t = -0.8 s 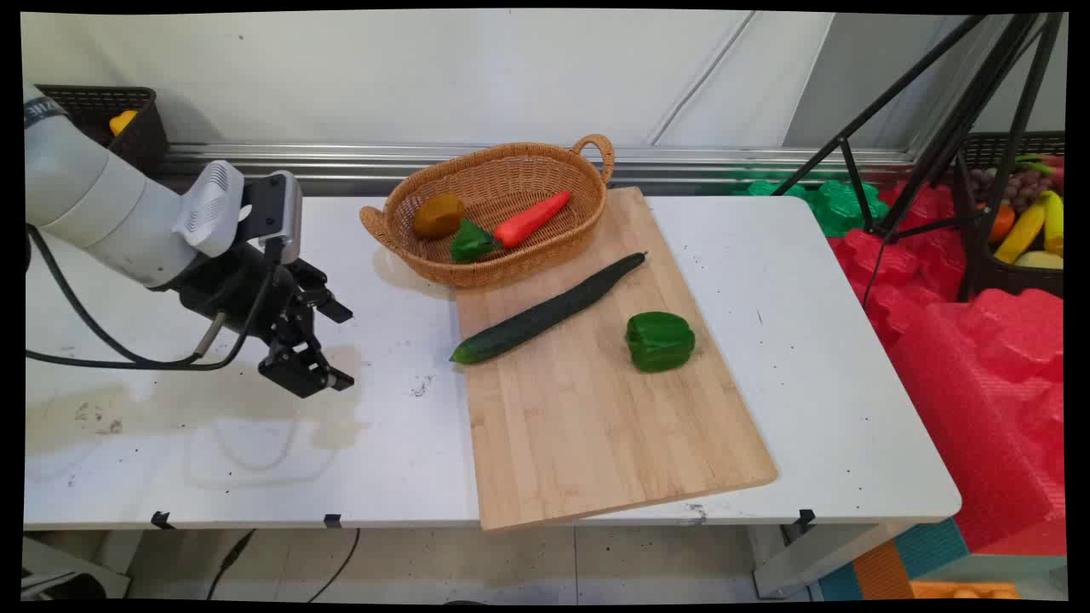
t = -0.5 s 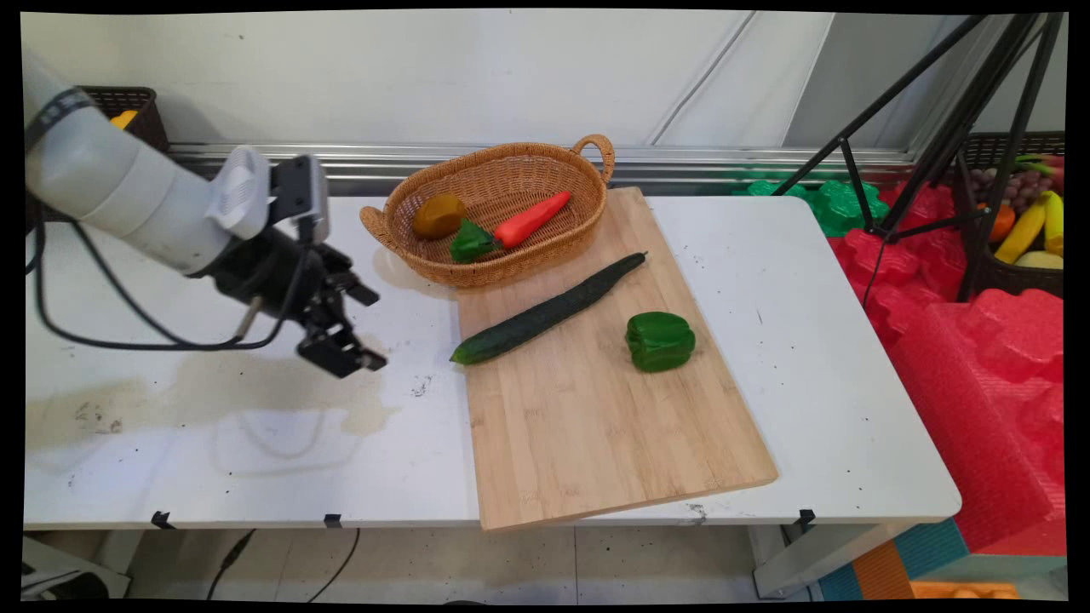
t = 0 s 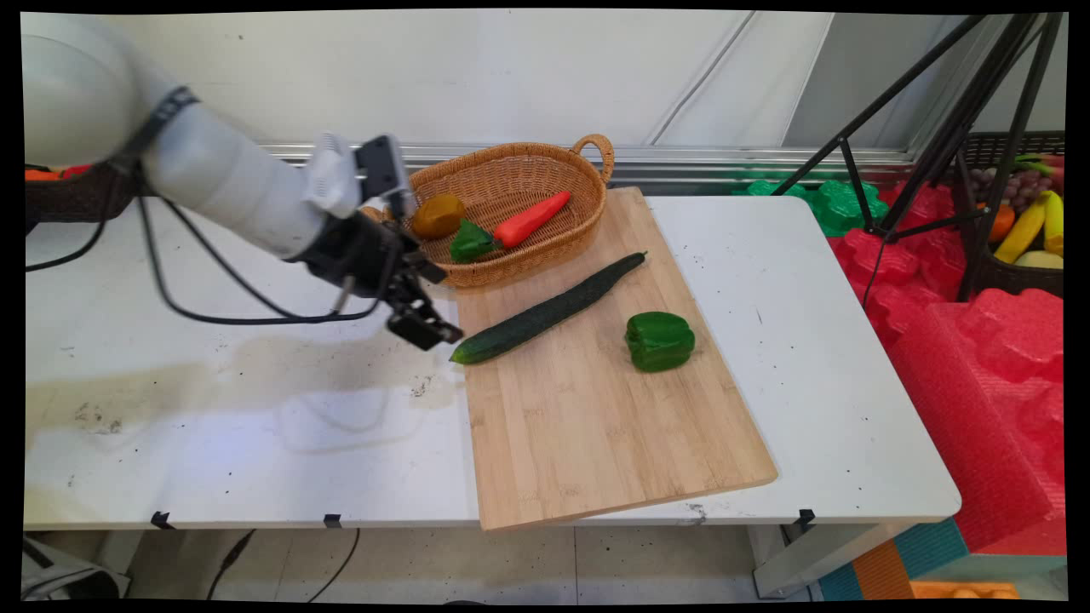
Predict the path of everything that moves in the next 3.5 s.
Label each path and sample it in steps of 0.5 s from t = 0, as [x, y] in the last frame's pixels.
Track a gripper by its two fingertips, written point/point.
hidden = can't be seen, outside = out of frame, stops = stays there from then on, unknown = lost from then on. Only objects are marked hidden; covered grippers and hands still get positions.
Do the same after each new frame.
long dark green cucumber: [547, 313] [547, 313] [547, 311] [548, 309] [550, 257] [552, 161] [552, 166] [552, 178]
black robot gripper: [445, 276]/[462, 335] [496, 281]/[509, 334] [506, 292]/[519, 334] [513, 304]/[525, 334] [517, 261]/[529, 285] [519, 170]/[530, 193] [518, 171]/[528, 196] [516, 179]/[527, 204]

